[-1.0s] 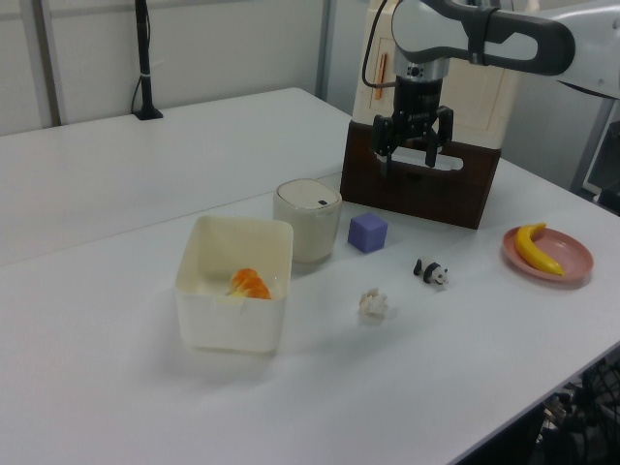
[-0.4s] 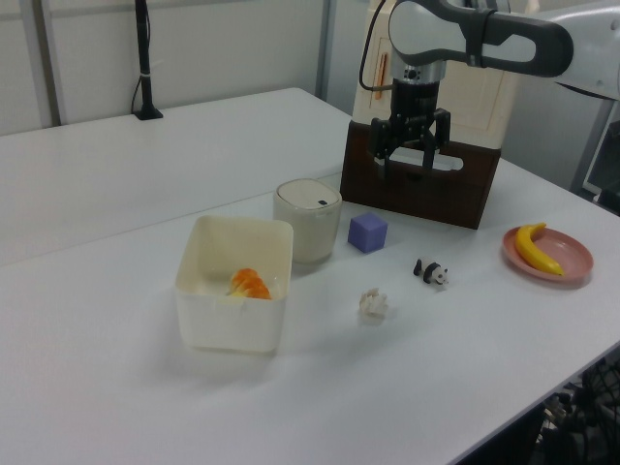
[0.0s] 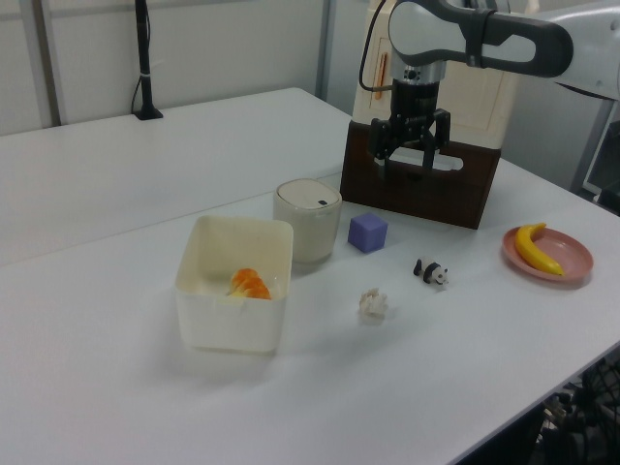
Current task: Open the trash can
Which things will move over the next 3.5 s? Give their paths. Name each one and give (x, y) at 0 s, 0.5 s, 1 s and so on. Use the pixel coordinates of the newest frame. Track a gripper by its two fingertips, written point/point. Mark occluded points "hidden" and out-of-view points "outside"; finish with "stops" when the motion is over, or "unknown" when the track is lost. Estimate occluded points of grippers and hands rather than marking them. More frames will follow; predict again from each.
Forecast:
small cream trash can with lid: (307, 221) (307, 221) (307, 221) (307, 221) (307, 221) (304, 219) (303, 208) (303, 208)
gripper: (426, 169)/(385, 177) (423, 171)/(382, 179) (389, 157)/(355, 162) (341, 171)/(339, 172) (324, 202)/(323, 202) (320, 200)/(320, 200) (350, 178)/(347, 179) (411, 169)/(387, 174)

